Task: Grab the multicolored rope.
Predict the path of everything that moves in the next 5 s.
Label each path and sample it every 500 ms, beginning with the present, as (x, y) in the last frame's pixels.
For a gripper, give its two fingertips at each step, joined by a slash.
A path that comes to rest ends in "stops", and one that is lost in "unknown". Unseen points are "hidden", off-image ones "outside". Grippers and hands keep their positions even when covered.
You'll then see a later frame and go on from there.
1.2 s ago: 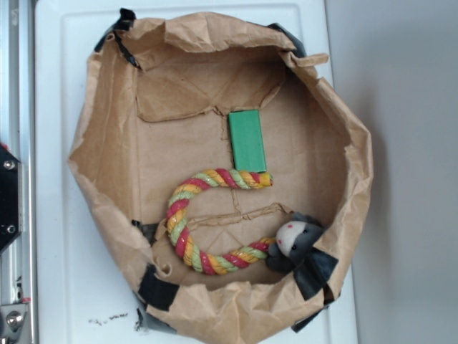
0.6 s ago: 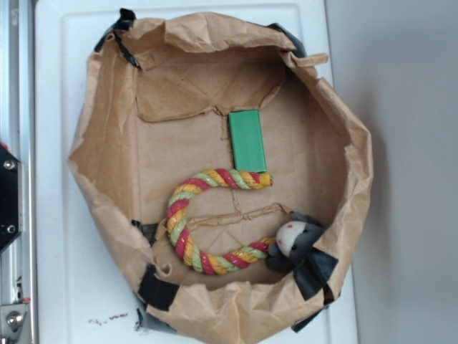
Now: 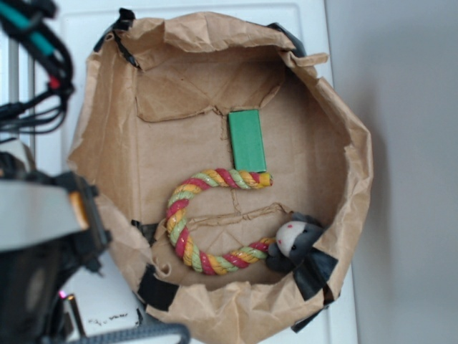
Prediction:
multicolored rope: (215, 222) (215, 222) (215, 222) (215, 222) (215, 222) (215, 222) (215, 222) (213, 223) (213, 224) (214, 226) (224, 230)
robot's right gripper: (40, 205)/(73, 320) (41, 206)/(73, 320) (164, 219)/(210, 315) (235, 201)/(282, 270) (237, 200)/(285, 269) (239, 178)/(280, 241) (220, 152)/(253, 209) (172, 160)/(201, 215) (178, 191)/(211, 241) (187, 197)/(222, 245) (207, 198)/(241, 240)

